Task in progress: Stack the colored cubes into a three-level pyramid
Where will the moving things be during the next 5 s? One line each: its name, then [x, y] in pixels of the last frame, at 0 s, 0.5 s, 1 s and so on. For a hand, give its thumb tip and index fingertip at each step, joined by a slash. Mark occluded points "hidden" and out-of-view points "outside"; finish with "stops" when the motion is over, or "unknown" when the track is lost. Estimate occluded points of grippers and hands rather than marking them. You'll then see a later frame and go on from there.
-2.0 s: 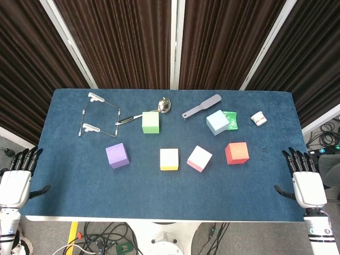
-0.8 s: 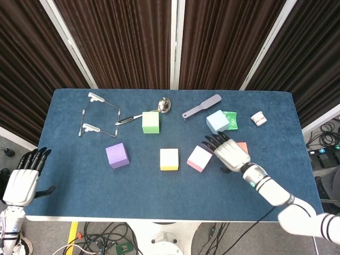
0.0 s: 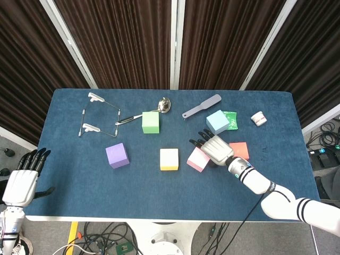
pink cube: [199, 159] [198, 159] [198, 159] [199, 157] [206, 153] [197, 156] [192, 158] [190, 159] [190, 159] [188, 158] [188, 156]
right robot hand: [209, 163]/[190, 140] [207, 164]/[185, 142] [206, 164]/[186, 140] [207, 163]/[191, 134] [213, 160]/[203, 128] [204, 164]/[197, 131] [198, 166]/[191, 134] [197, 169]/[184, 139] [191, 169]/[179, 140] [188, 168]/[176, 139] [188, 166]/[179, 136]

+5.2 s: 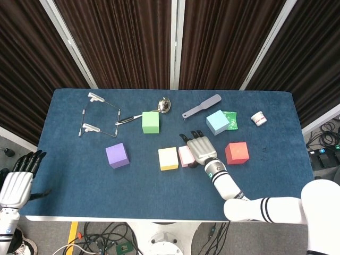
right robot hand: [189, 165]/[180, 135] [184, 166]/[176, 135] [183, 167]/[175, 137] [184, 167]/[175, 137] [184, 166]/[175, 136] [184, 166]/[175, 135] [183, 166]/[174, 135] [185, 169]/[174, 138] [189, 168]/[177, 135] [213, 157]/[202, 121] [235, 161]/[226, 127]

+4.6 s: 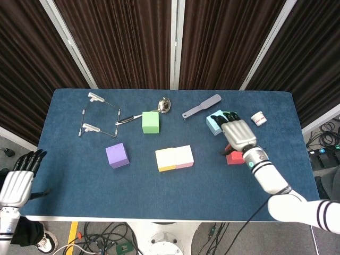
red cube: [237, 153] [237, 153] [237, 153] [230, 151] [211, 151] [202, 153] [200, 153] stops
left robot hand: [50, 190]/[46, 152] [55, 189]/[53, 152] [57, 191]/[55, 153] [56, 191]/[54, 153] [54, 192]/[51, 154] stops
right robot hand: [222, 154]/[211, 116] [238, 163]/[229, 129] [240, 165]/[232, 133] [234, 162]/[223, 129] [215, 160]/[202, 130] [203, 161]/[191, 131] [201, 161]/[189, 132] [200, 161]/[187, 133] [203, 164]/[188, 135] [205, 166]/[190, 137] [207, 164]/[192, 135]

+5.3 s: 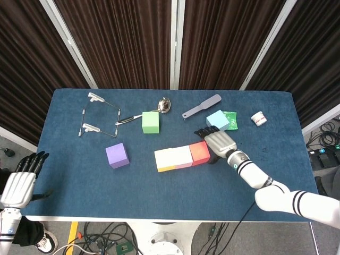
left robot hand: [52, 192]/[48, 154] [53, 192]/[50, 154] [52, 192]/[49, 155] [51, 192]/[48, 155] [51, 192]/[48, 155] [51, 193]/[48, 155] [50, 193]/[46, 155] [50, 193]/[47, 155] [60, 183]/[58, 145] [87, 161]/[89, 122] [119, 143]/[124, 105]
right robot hand: [209, 163]/[194, 132] [219, 155]/[207, 125] [214, 155]/[203, 127] [211, 157]/[199, 128] [211, 158]/[198, 128] [211, 155]/[200, 125] [209, 155]/[195, 125] [209, 154]/[195, 125] [219, 147]/[210, 115] [236, 142]/[233, 105] [244, 142]/[245, 105]

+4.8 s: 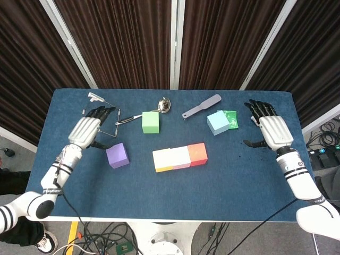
green cube: [150, 122] [150, 122] [150, 122] [150, 122] [150, 122] [150, 121] [150, 120] [141, 124] [131, 137] [144, 145] [161, 147]
left robot hand: [110, 148]/[115, 108] [132, 136]/[137, 100] [143, 134]/[147, 101] [147, 133]/[150, 101] [150, 131]/[151, 101] [151, 128]/[151, 101] [151, 127]/[150, 99] [142, 133]/[137, 102] [134, 146]/[124, 114] [147, 153]/[139, 122] [165, 156]/[158, 124]
right robot hand: [244, 141]/[245, 104] [244, 143]/[244, 106] [246, 145]/[246, 107] [246, 146]/[247, 109] [250, 145]/[251, 109] [249, 145]/[251, 109] [246, 143]/[248, 107] [244, 141]/[245, 104] [244, 140]/[245, 102] [245, 139]/[246, 100] [248, 138]/[251, 100]

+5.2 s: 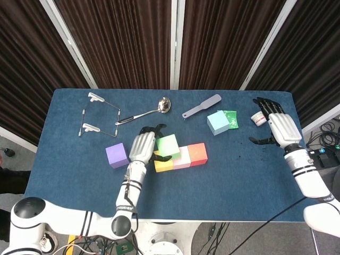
green cube: [168, 148] [182, 149] [185, 149] [189, 150] stops
left robot hand: [172, 157]/[166, 125] [185, 157]/[180, 126] [188, 158]/[184, 127] [191, 158]/[188, 127] [192, 158]/[189, 125] [190, 158]/[188, 125] [180, 159]/[177, 124] [143, 152]/[138, 116] [115, 163]/[108, 129] [111, 167]/[103, 133] [114, 168]/[104, 136]
right robot hand: [249, 138]/[253, 100] [256, 137]/[262, 99] [259, 138]/[266, 99] [262, 138]/[270, 100] [264, 138]/[273, 100] [263, 138]/[271, 101] [258, 140]/[264, 103] [239, 147]/[239, 109] [215, 158]/[203, 122] [200, 163]/[185, 130] [197, 162]/[182, 130]

